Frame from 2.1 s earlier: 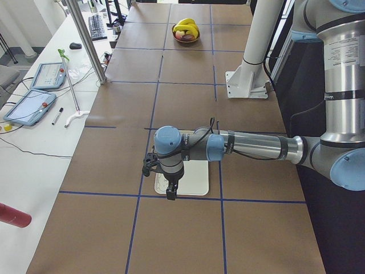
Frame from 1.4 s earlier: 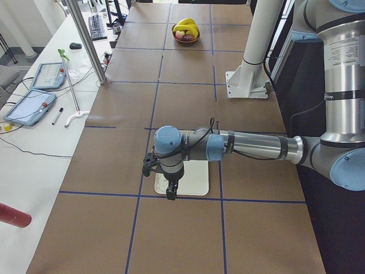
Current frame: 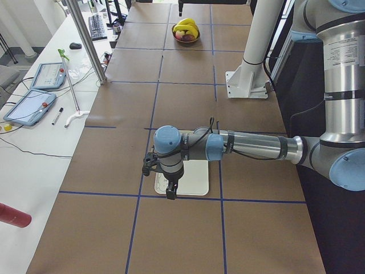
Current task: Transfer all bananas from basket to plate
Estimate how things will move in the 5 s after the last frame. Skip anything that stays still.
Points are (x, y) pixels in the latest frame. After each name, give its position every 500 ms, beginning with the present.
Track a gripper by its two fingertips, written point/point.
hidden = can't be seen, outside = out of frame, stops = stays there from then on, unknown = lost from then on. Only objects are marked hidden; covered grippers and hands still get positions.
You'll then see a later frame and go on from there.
bright yellow banana: (186, 29) (186, 29) (186, 29) (186, 29) (186, 29) (186, 27) (186, 25) (185, 25) (179, 31) (179, 44) (180, 56)
robot's left gripper: (174, 196)/(179, 177) (174, 196)/(179, 176) (174, 195)/(179, 176) (174, 195)/(179, 175) (174, 195)/(179, 176) (174, 195)/(179, 176) (174, 195)/(179, 176) (171, 188)/(177, 169) (152, 174)/(162, 157) (149, 160)/(157, 142) (154, 139)/(163, 123)
robot's right gripper: (181, 17)/(182, 12) (180, 25)/(182, 20) (182, 28)/(183, 23) (183, 30)/(184, 25) (183, 31)/(184, 27) (183, 30)/(184, 28) (183, 26)/(184, 24) (180, 25)/(180, 24) (173, 31)/(174, 30) (172, 41)/(174, 41) (174, 55)/(175, 55)

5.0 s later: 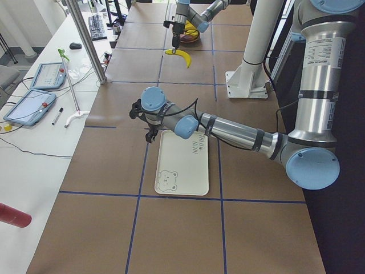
bright yellow banana: (180, 55) (182, 63) (180, 67) (180, 70) (180, 72) (181, 74) (181, 75) (181, 76) (181, 76) (180, 78) (173, 88)
robot's left gripper: (154, 139)/(163, 124) (158, 118)/(167, 103) (173, 97)/(183, 85) (178, 86)/(189, 75) (182, 81)/(193, 71) (186, 82)/(197, 72) (187, 84)/(197, 75) (188, 84)/(197, 76) (190, 82)/(195, 77) (190, 82)/(195, 77) (183, 90)/(187, 84)
robot's right gripper: (174, 54)/(175, 54) (175, 62)/(177, 63) (173, 67)/(174, 67) (171, 71)/(173, 71) (175, 74)/(177, 75) (176, 74)/(177, 75) (176, 74)/(178, 75) (176, 74)/(177, 75) (176, 74)/(177, 75) (173, 71)/(177, 73) (170, 70)/(175, 72)

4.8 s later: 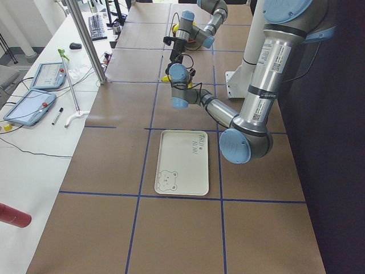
bright yellow banana: (178, 80) (164, 106) (158, 130) (169, 152) (175, 164) (177, 169) (179, 173) (181, 174) stops
robot's left gripper: (187, 85)/(191, 79) (171, 108)/(174, 102) (169, 135)/(171, 128) (180, 154)/(181, 147) (186, 171)/(188, 164) (188, 176)/(190, 169) (190, 177)/(193, 170) (190, 179)/(196, 169) (177, 176)/(185, 161) (168, 154)/(173, 139) (168, 142)/(171, 126)
robot's right gripper: (172, 70)/(176, 72) (169, 72)/(174, 72) (170, 72)/(174, 68) (169, 67)/(173, 62) (169, 67)/(173, 62) (169, 67)/(173, 62) (169, 67)/(173, 62) (169, 67)/(173, 62) (169, 62)/(173, 58) (176, 45)/(177, 39) (187, 29)/(185, 23)

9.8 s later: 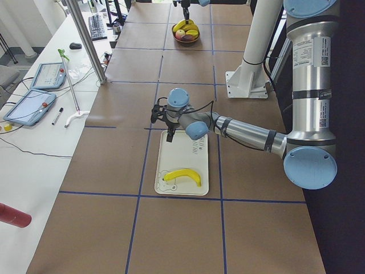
yellow banana: (183, 24) (181, 21) (178, 18) (176, 32) (173, 45) (173, 55) (175, 64) (177, 67) (178, 70) stops
robot's left gripper: (170, 140)/(173, 125) (170, 140)/(173, 125) (173, 138)/(175, 123) (171, 123)/(170, 108) (171, 104)/(167, 90) (172, 88)/(166, 74) (170, 77)/(164, 64) (171, 75)/(164, 63) (174, 76)/(167, 64) stops
robot's right gripper: (188, 24)/(187, 22) (187, 21)/(186, 19) (183, 20)/(182, 18) (177, 33)/(177, 32) (177, 46)/(177, 45) (177, 58)/(177, 58) (177, 67)/(178, 67) (180, 70)/(181, 70) (181, 71)/(181, 71) (182, 71)/(183, 71) (184, 72)/(184, 72)

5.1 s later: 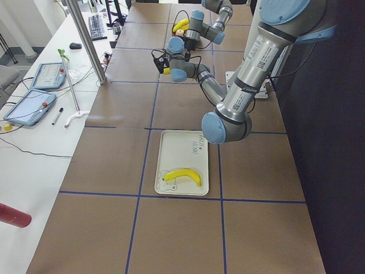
yellow banana: (179, 71) (178, 73) (178, 75) (178, 86) (178, 108) (178, 129) (185, 145) (190, 154) (193, 160) (191, 163) (188, 165)
robot's left gripper: (173, 76)/(167, 65) (172, 74)/(169, 68) (172, 75)/(169, 69) (169, 86)/(166, 80) (163, 101)/(160, 95) (168, 128)/(166, 122) (177, 146)/(176, 140) (183, 156)/(181, 149) (185, 161)/(184, 154) (185, 163)/(184, 156) (185, 164)/(183, 156)
robot's right gripper: (184, 72)/(184, 72) (184, 72)/(184, 72) (183, 70)/(183, 70) (179, 63)/(181, 62) (175, 59)/(178, 57) (172, 55)/(174, 51) (171, 50)/(172, 44) stops

